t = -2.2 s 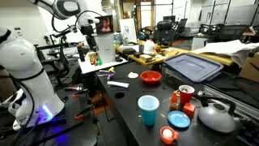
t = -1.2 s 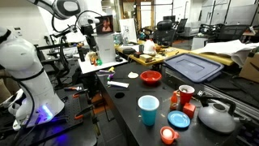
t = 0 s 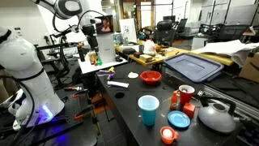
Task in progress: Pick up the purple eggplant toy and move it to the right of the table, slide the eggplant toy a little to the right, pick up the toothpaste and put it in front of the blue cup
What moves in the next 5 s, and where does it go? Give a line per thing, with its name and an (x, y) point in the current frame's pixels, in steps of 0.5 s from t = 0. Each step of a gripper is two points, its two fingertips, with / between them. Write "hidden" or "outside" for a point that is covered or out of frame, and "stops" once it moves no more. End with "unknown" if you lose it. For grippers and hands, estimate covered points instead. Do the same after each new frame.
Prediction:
purple eggplant toy: (110, 77) (110, 77) (110, 77) (110, 77) (110, 77) (110, 77) (110, 77) (110, 77) (110, 77) (111, 77) (115, 73)
gripper: (97, 52)/(93, 50) (103, 55)/(97, 53) (109, 59)/(102, 57) (113, 65)/(104, 64) (114, 68)/(105, 67) (111, 73)/(103, 71) (112, 76)/(104, 74) (114, 77)/(106, 75) (113, 79)/(107, 77) (112, 78)/(109, 77) (117, 76)/(113, 74)

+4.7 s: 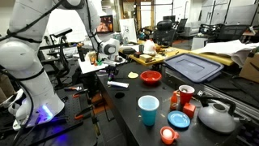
purple eggplant toy: (111, 77) (119, 70) (127, 65) (133, 63) (136, 62) (139, 71) (142, 79) (146, 88) (147, 94) hidden hidden
gripper: (113, 78)/(110, 77) (121, 72)/(118, 71) (130, 68)/(127, 66) (136, 66)/(134, 63) (137, 66)/(137, 63) (138, 71)/(140, 68) (141, 83)/(143, 79) (145, 92)/(147, 89) (148, 100)/(150, 97) (149, 102)/(150, 99) (148, 98)/(150, 93)

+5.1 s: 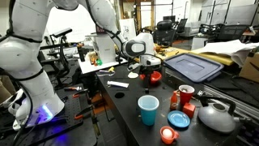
gripper: (148, 94)/(149, 89) (143, 82)/(141, 77) (141, 90)/(137, 83) (142, 94)/(137, 87) (139, 97)/(133, 90) (141, 99)/(135, 93) (143, 99)/(137, 93) (145, 99)/(139, 92) (152, 103)/(145, 98) (154, 99)/(147, 96) (148, 90)/(142, 86)

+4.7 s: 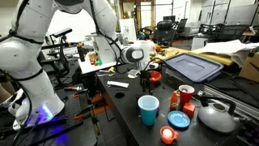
white toothpaste tube: (118, 84) (118, 84) (118, 84) (118, 84) (118, 84) (118, 84) (118, 84) (118, 83) (119, 81) (122, 77) (125, 74)
gripper: (151, 95)/(145, 91) (144, 86)/(138, 82) (132, 79)/(127, 75) (124, 80)/(121, 75) (118, 83)/(118, 78) (114, 86)/(116, 81) (113, 86)/(115, 82) (113, 85)/(114, 83) (114, 83)/(114, 82) (117, 78)/(117, 77) (120, 75)/(120, 74)

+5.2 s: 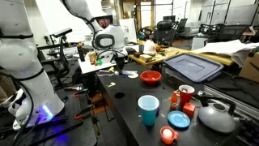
white toothpaste tube: (126, 73) (128, 74) (126, 76) (124, 78) (122, 85) (123, 96) (128, 102) (130, 110) (132, 116) (134, 120) (136, 125)
gripper: (121, 75)/(122, 73) (123, 75)/(124, 74) (123, 77)/(125, 75) (119, 79)/(121, 78) (115, 84)/(118, 83) (115, 93)/(118, 92) (121, 98)/(123, 97) (123, 104)/(125, 103) (122, 110)/(125, 109) (125, 113)/(127, 112) (127, 118)/(130, 116)

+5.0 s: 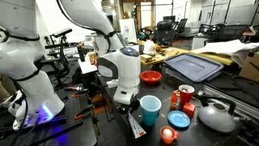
gripper: (127, 118)/(130, 116) (127, 119)/(136, 115) (128, 107)/(139, 99) (128, 90)/(135, 82) (126, 79)/(129, 72) (124, 73)/(124, 67) (121, 64)/(119, 60) (117, 51)/(114, 50) (115, 42)/(112, 42) (115, 33)/(111, 33) (112, 25)/(109, 25)

